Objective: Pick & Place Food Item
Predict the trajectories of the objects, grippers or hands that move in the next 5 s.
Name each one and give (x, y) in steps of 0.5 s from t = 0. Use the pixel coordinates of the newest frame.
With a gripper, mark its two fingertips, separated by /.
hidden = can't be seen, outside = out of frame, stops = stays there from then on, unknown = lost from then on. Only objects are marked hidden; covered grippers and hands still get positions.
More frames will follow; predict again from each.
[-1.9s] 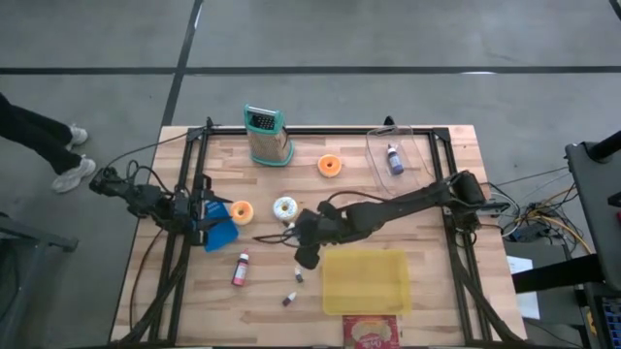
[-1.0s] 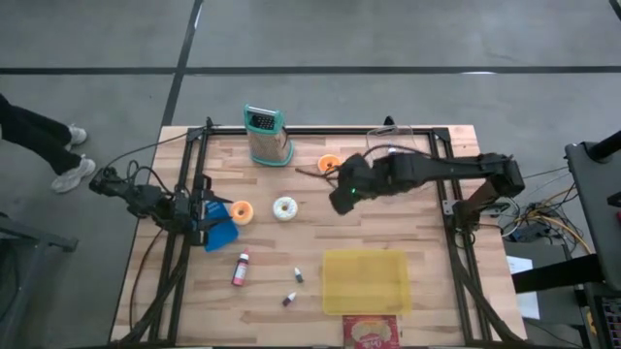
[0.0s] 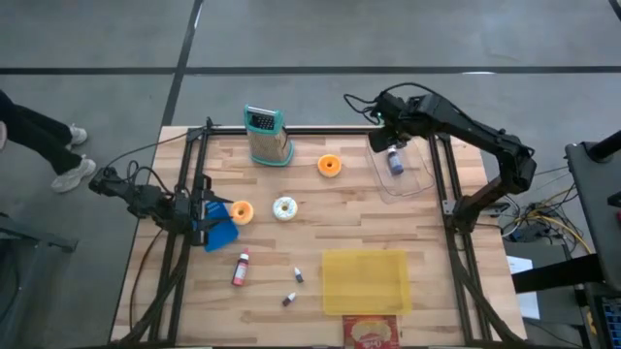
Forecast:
dark gray bottle with white cap: hidden (401, 148) (397, 157) (393, 166) (391, 170) (389, 174) stops
robot's right gripper: (391, 135)/(399, 132) (402, 149)/(410, 146) (388, 157)/(395, 154) (382, 168)/(388, 164) (385, 175)/(391, 172) (383, 177)/(389, 174) (381, 177)/(388, 173) (379, 177)/(390, 172) (379, 178)/(391, 172) (375, 163)/(386, 159) (361, 151)/(372, 145)

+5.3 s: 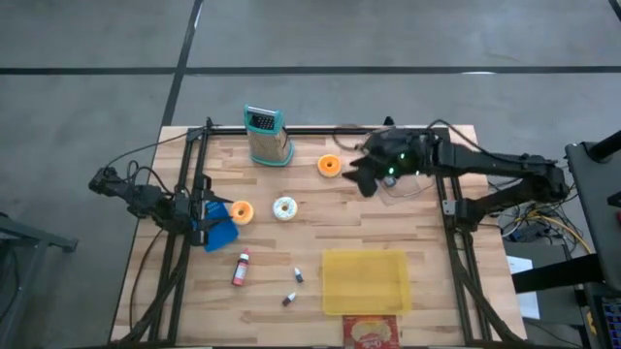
robot's right gripper: (342, 175)/(349, 165) (327, 217)/(333, 206) (309, 240)/(315, 229) (299, 253)/(306, 242) (297, 268)/(306, 256) (296, 271)/(305, 258) (296, 279)/(304, 267) (295, 280)/(303, 269) (293, 275)/(300, 263) (290, 283)/(293, 267) (294, 281)/(298, 267)

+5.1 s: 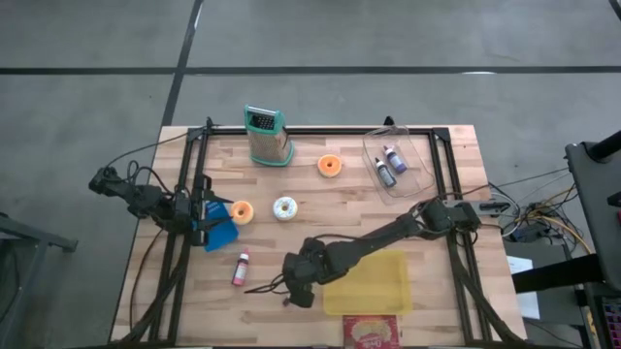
robot's right gripper: (294, 282)/(298, 267) (294, 281)/(298, 266) (296, 284)/(301, 270) (296, 282)/(301, 271) (297, 278)/(299, 273) (297, 277)/(299, 274) (294, 268)/(296, 265) (308, 249)/(310, 245) (326, 211)/(329, 208) (354, 167)/(358, 164) (384, 149)/(388, 148)

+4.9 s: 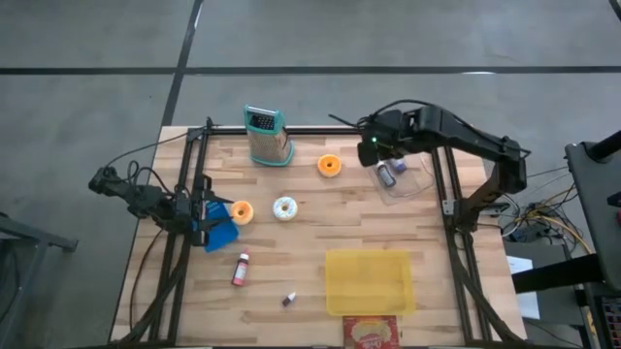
robot's right gripper: (381, 150)/(386, 149) (394, 156)/(398, 155) (396, 169)/(400, 168) (395, 180)/(399, 180) (401, 192)/(405, 191) (385, 192)/(389, 192) (384, 176)/(388, 176) (398, 183)/(401, 183) (394, 186)/(397, 186) stops

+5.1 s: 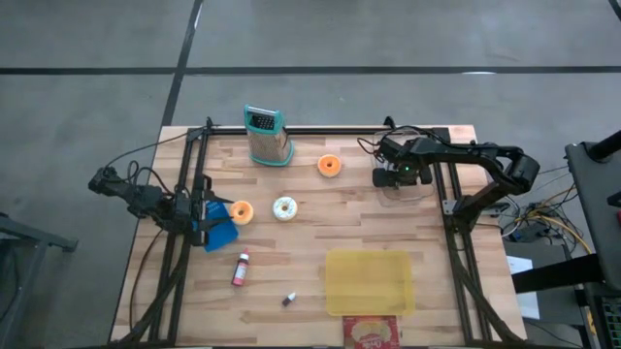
robot's right gripper: (390, 186)/(398, 186) (390, 186)/(399, 186) (385, 184)/(392, 184) (367, 165)/(373, 164) (331, 195)/(334, 189) (330, 245)/(327, 236) (327, 255)/(324, 247) (330, 253)/(327, 246) (326, 254)/(324, 249) (304, 257)/(302, 252) (299, 277)/(297, 273)

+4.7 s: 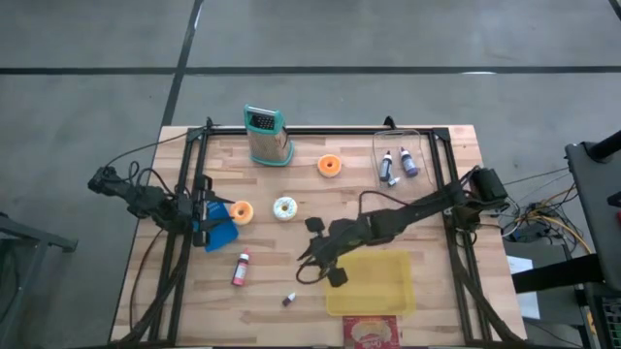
robot's right gripper: (300, 265)/(298, 261) (296, 281)/(294, 277) (290, 295)/(288, 292) (290, 300)/(288, 297) (292, 300)/(290, 297) (293, 299)/(292, 296) (288, 300)/(286, 297) (284, 295)/(282, 292) (284, 298)/(280, 291) (275, 294)/(272, 287) (286, 299)/(283, 295)

